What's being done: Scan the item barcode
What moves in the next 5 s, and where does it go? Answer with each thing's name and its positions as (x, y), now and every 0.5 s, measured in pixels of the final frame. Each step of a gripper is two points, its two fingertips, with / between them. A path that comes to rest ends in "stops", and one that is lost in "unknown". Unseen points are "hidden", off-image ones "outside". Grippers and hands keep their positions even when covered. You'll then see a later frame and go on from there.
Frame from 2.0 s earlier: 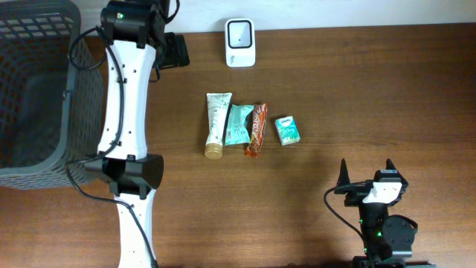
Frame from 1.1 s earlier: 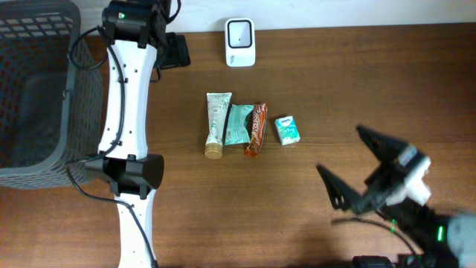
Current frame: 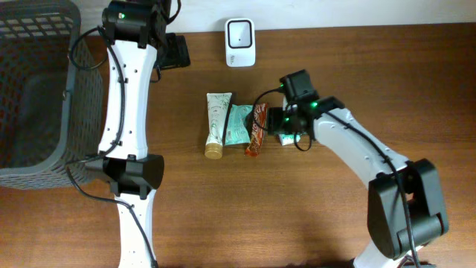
small teal tissue pack: (287, 130) (286, 124) (286, 116) (290, 126) (294, 139) (292, 139) (271, 125) (281, 13) (353, 50) (424, 88) (452, 107)
robot's right gripper: (270, 124)/(292, 124) (276, 134)/(289, 132) (280, 112)/(281, 112) (318, 127)/(328, 136) (302, 140)/(315, 145) (298, 139)/(299, 140) (275, 134)/(275, 134) (272, 11)/(272, 11) (246, 28)/(246, 28) (416, 73)/(417, 73) (463, 79)/outside

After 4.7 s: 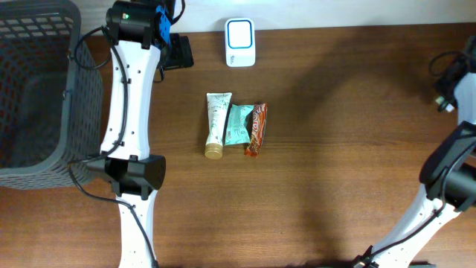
small teal tissue pack: (448, 100) (455, 111) (460, 119) stops
red snack bar: (257, 130) (257, 130) (257, 130) (257, 130) (257, 130) (259, 130) (261, 74) (247, 24) (269, 42) (444, 112) (444, 112)
robot's right gripper: (449, 92)/(452, 94) (420, 46)/(440, 75) (268, 114)/(302, 120) (259, 118)/(293, 120) (256, 121)/(281, 128) (253, 127)/(262, 130) (274, 53)/(274, 53) (245, 15)/(245, 15) (272, 38)/(272, 38) (444, 80)/(461, 101) (299, 73)/(318, 87)

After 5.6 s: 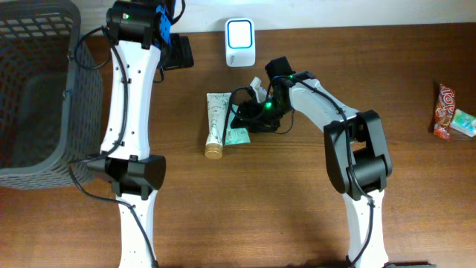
teal wipes pouch: (239, 124) (273, 116) (266, 115) (267, 115) (281, 117) (313, 126) (305, 128) (300, 129) (272, 49) (260, 32) (388, 91)
robot's right gripper: (232, 127)/(248, 130) (278, 111)/(278, 111) (273, 106)/(294, 112) (258, 111)/(277, 120) (288, 108)/(288, 108) (328, 121)/(329, 121) (275, 99)/(310, 98) (298, 128)/(317, 129) (270, 38)/(271, 38) (248, 29)/(248, 29) (410, 85)/(410, 86)

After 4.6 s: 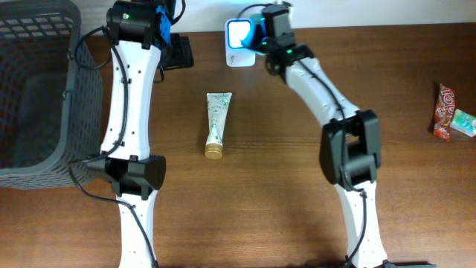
teal wipes pouch: (258, 33) (420, 106) (428, 110) stops
white tube with gold cap: (216, 125) (216, 125) (216, 125) (216, 125) (226, 115) (235, 95) (241, 70) (248, 45) (253, 34) (286, 37) (312, 40)
robot's right gripper: (262, 31)/(262, 31) (424, 94)/(433, 102) (321, 74)/(343, 88) (215, 101)/(241, 106) (218, 125)/(219, 125) (237, 50)/(237, 50) (245, 42)/(245, 42) (249, 39)/(249, 39) (251, 41)/(251, 41) (270, 35)/(270, 35) (297, 38)/(297, 38)

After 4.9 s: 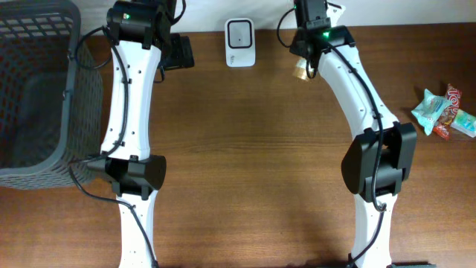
white tube with gold cap: (318, 41) (284, 36) (249, 32) (281, 53) (410, 82) (416, 94) stops
robot's right gripper: (311, 42)/(311, 42) (279, 55)/(279, 55) (246, 31)/(247, 31) (257, 43)/(257, 43) (415, 82)/(417, 83) (430, 68)/(468, 90) (374, 121)/(427, 131) (364, 196)/(412, 201) (348, 175)/(392, 175) (330, 168)/(369, 161) (327, 163)/(366, 154)

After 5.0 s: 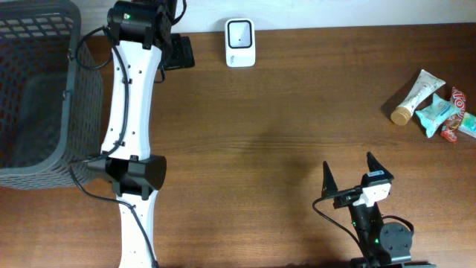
robot's left gripper: (144, 67)/(183, 61) (144, 67)/(183, 61) (144, 67)/(183, 61) (144, 67)/(183, 61) (144, 67)/(184, 61) (146, 93)/(189, 90) (121, 170)/(163, 162) (119, 170)/(161, 169) (114, 163)/(156, 163) (115, 172)/(154, 168) (115, 171)/(156, 169)
robot's right gripper: (327, 163)/(366, 154) (330, 164)/(369, 159) (335, 163)/(374, 160) stops

